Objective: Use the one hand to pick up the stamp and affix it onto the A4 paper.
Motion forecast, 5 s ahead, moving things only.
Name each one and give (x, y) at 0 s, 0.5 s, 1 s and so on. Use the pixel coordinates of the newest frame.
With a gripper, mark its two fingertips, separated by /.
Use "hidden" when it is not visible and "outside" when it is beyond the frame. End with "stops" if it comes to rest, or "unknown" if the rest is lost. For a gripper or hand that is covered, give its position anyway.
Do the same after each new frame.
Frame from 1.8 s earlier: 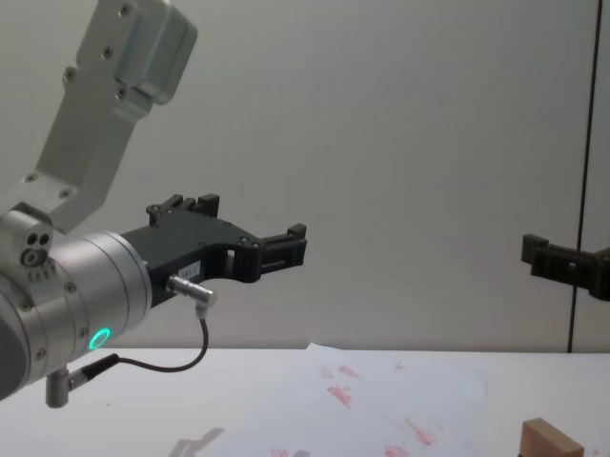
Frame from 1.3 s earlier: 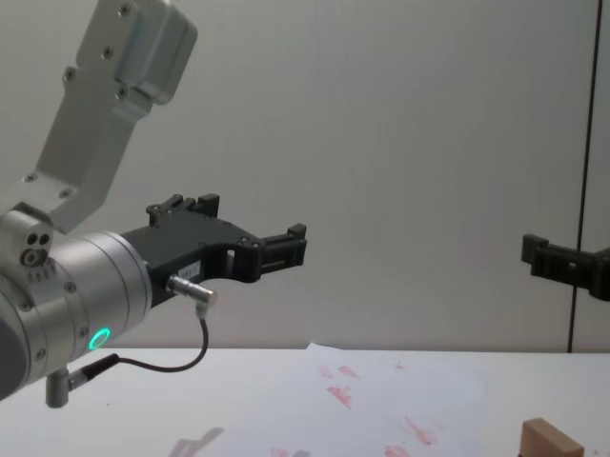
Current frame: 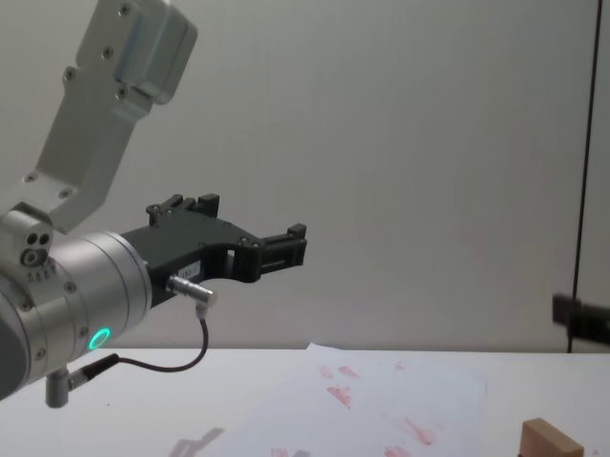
wooden block stamp: (551, 449) (551, 449) (551, 449) (551, 449) (551, 449) (552, 449) (560, 444) (569, 438) (568, 450) (564, 455) (551, 453)
robot's right gripper: (561, 298)/outside (549, 383)/outside (530, 429)/(608, 395) (520, 452)/(597, 417) (523, 454)/(580, 428) (541, 448)/(562, 438) (543, 441)/(561, 433) (560, 436)/(578, 428) outside outside outside

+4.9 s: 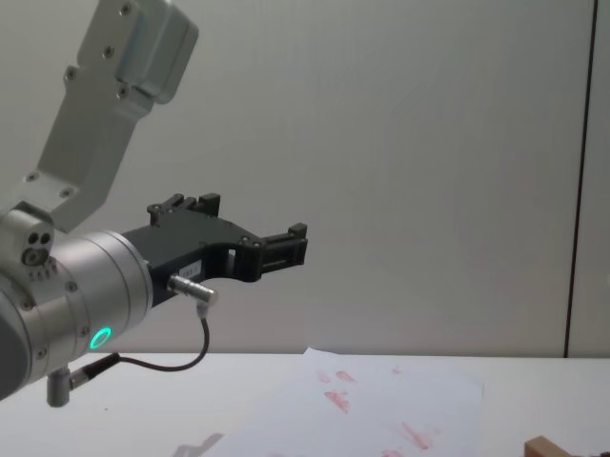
wooden block stamp: (555, 455) (538, 435) (487, 316) (433, 356) (378, 395) (367, 441) (370, 452) (377, 450) (373, 402) (389, 327) (473, 338)
white A4 paper with red marks: (360, 419) (363, 411) (363, 412) (363, 413) (363, 414) (363, 414) (365, 417) (376, 410) (377, 408) (371, 415) (371, 417)
robot's right gripper: outside (529, 435)/(547, 428) (478, 306)/(496, 301) (414, 340)/(432, 334) (371, 392)/(388, 383) (360, 437)/(376, 428) (365, 455)/(381, 446) (373, 455)/(389, 446) (361, 396)/(377, 389) (375, 310)/(393, 306) (468, 331)/(486, 326)

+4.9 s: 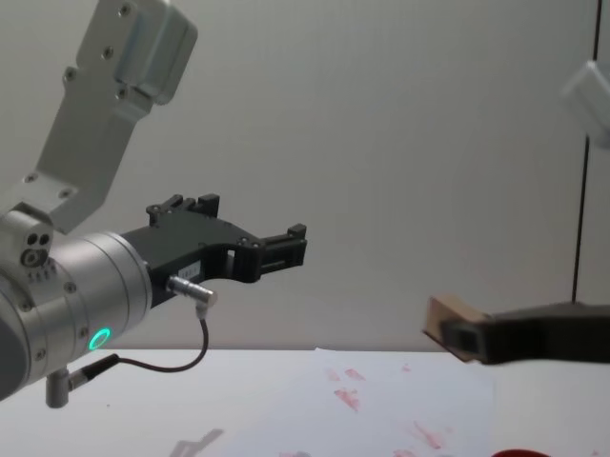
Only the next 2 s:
wooden block stamp: (457, 329) (529, 372) (552, 410) (537, 426) (533, 439)
robot's right gripper: (447, 321)/(465, 316) (527, 369)/(545, 363) (546, 411)/(563, 404) (526, 422)/(543, 413) (517, 422)/(535, 413)

